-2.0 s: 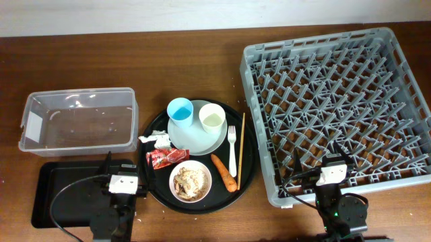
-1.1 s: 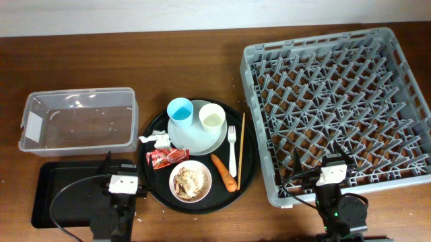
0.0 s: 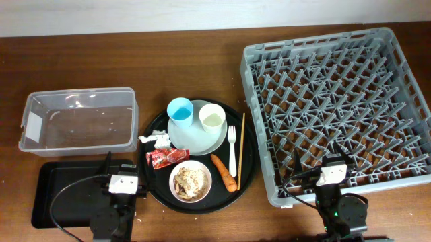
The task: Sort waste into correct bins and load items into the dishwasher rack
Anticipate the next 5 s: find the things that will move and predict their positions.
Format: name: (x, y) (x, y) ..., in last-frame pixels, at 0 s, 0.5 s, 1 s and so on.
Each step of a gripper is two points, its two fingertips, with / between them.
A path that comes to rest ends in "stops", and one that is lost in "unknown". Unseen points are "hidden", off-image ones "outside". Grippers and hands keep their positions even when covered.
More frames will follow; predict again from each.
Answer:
crumpled white napkin: (156, 139) (156, 139) (156, 139) (156, 139) (156, 139) (156, 139) hidden hidden hidden hidden (156, 153)
red snack wrapper: (167, 158) (167, 158) (167, 158) (167, 158) (167, 158) (167, 158) (167, 158) (165, 165) (164, 173) (160, 173) (160, 173)
rice and food scraps: (190, 183) (190, 183) (190, 183) (190, 183) (190, 183) (190, 183) (190, 183) (195, 185) (197, 186) stops
pale grey plate: (197, 128) (197, 128) (197, 128) (197, 128) (197, 128) (197, 128) (197, 128) (191, 131) (190, 134) (191, 138) (191, 138)
blue cup: (181, 112) (181, 112) (181, 112) (181, 112) (181, 112) (181, 112) (181, 112) (172, 118) (171, 121) stops
white cup: (212, 118) (212, 118) (212, 118) (212, 118) (212, 118) (212, 118) (212, 118) (205, 118) (205, 122) (207, 126) (207, 126)
white plastic fork: (232, 151) (232, 151) (232, 151) (232, 151) (232, 151) (232, 151) (232, 151) (230, 145) stops
wooden chopstick: (241, 151) (241, 151) (241, 151) (241, 151) (241, 151) (241, 151) (241, 151) (239, 144) (238, 142) stops
robot's left gripper: (111, 152)/(149, 155) (111, 152)/(149, 155) (98, 156)/(143, 163) (129, 140)/(164, 147) (150, 157)/(165, 155) (159, 165)/(176, 154) (162, 158)/(179, 147) (165, 158)/(174, 152) (169, 156)/(171, 155) (156, 148)/(173, 140) (143, 160)/(158, 152)

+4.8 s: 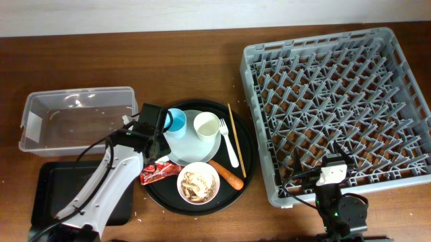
crumpled white napkin: (156, 153) hidden hidden hidden (134, 124) (105, 129) (96, 132) (93, 133) stops
red snack wrapper: (160, 173) (160, 173) (160, 173) (160, 173) (160, 173) (160, 173) (160, 173) (160, 173) (160, 173) (161, 172) (156, 161)
robot's left gripper: (143, 154)/(158, 147) (142, 160)/(156, 151) (144, 157)/(156, 149) (151, 154)/(151, 154) (141, 140)/(141, 140) (86, 121)/(86, 121) (81, 125)/(110, 103) (136, 188)/(146, 170) (159, 181)/(163, 164) (161, 183)/(164, 170) (155, 165)/(155, 165)

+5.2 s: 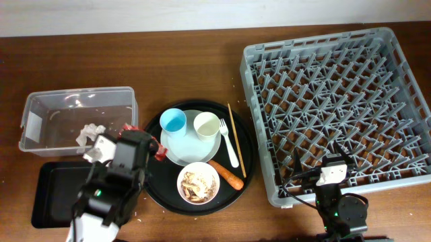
red snack wrapper: (144, 142) (96, 114) (111, 118) stops
orange carrot: (226, 175) (226, 175) (226, 175) (226, 175) (226, 175) (226, 175) (225, 176) (218, 182) (216, 184) (214, 186) (152, 147)
pink bowl: (198, 183) (198, 183) (198, 183) (198, 183) (198, 183) (198, 183) (194, 182) (183, 181) stops
rice and food scraps: (198, 186) (198, 186) (198, 186) (198, 186) (198, 186) (198, 186) (194, 186) (184, 183) stops
pale grey plate: (191, 138) (191, 138) (191, 138) (191, 138) (191, 138) (191, 138) (192, 137) (199, 135) stops
blue cup: (173, 123) (173, 123) (173, 123) (173, 123) (173, 123) (173, 123) (176, 121) (187, 116) (189, 116) stops
white cup: (207, 126) (207, 126) (207, 126) (207, 126) (207, 126) (207, 126) (209, 127) (217, 131) stops
white plastic fork: (228, 143) (228, 143) (228, 143) (228, 143) (228, 143) (228, 143) (229, 145) (232, 154) stops
wooden chopstick: (237, 141) (237, 141) (237, 141) (237, 141) (237, 141) (237, 141) (238, 144) (241, 156) stops
robot's left gripper: (141, 149)/(141, 149) (86, 119)/(86, 119) (94, 117)/(109, 97) (180, 149)/(199, 146) (234, 168)/(252, 171) (226, 179)/(242, 178) (216, 181)/(231, 178) (207, 184)/(227, 179) (211, 184)/(226, 180) (213, 187)/(216, 186) (159, 151)/(163, 148)

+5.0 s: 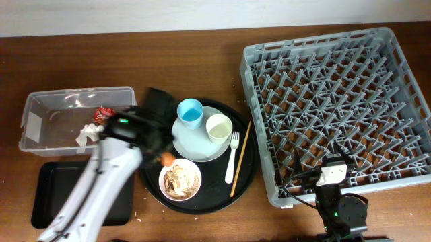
orange carrot: (152, 147) (78, 173) (85, 177) (88, 176) stops
robot's left gripper: (159, 151)/(163, 148) (78, 172)/(80, 166) (87, 180)/(88, 175) (87, 184)/(91, 165) (107, 165)/(129, 142) (169, 162)/(169, 162) (182, 156)/(182, 156) (195, 167)/(200, 167) (193, 173)/(206, 173) (198, 176)/(207, 177) (199, 176)/(203, 176)

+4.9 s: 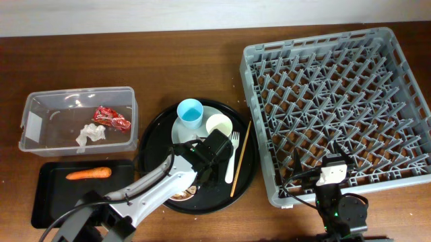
pink bowl: (180, 179) (179, 179) (176, 177) (165, 169) (115, 156) (90, 170) (71, 181) (73, 178) (75, 175) (72, 170) (71, 168)
rice and food scraps: (181, 182) (180, 182) (176, 180) (166, 171) hidden hidden (73, 188) (80, 194) (87, 200) stops
robot's left gripper: (199, 176)/(203, 177) (198, 177)/(201, 177) (195, 178)/(195, 178) (189, 171)/(189, 171) (126, 146)/(126, 146) (83, 159)/(83, 159) (78, 166)/(78, 166) (86, 168)/(86, 168) (79, 171)/(79, 171) (72, 169)/(72, 169) (71, 167)/(71, 167)

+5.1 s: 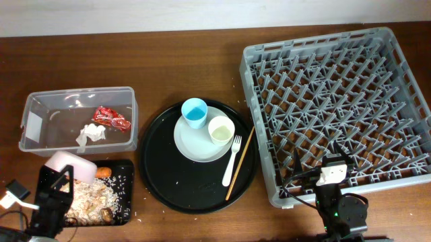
pink bowl: (71, 167) (69, 167) (69, 167) (73, 136) (143, 165) (175, 175) (177, 177) stops
robot's left gripper: (70, 167)/(70, 167) (69, 167)/(69, 167) (68, 166)/(68, 166) (76, 131)/(76, 131) (176, 159)/(176, 159) (193, 181)/(195, 181) (180, 150)/(205, 156) (154, 144)/(193, 151) (174, 134)/(210, 139) (178, 133)/(213, 138) (177, 132)/(213, 137)

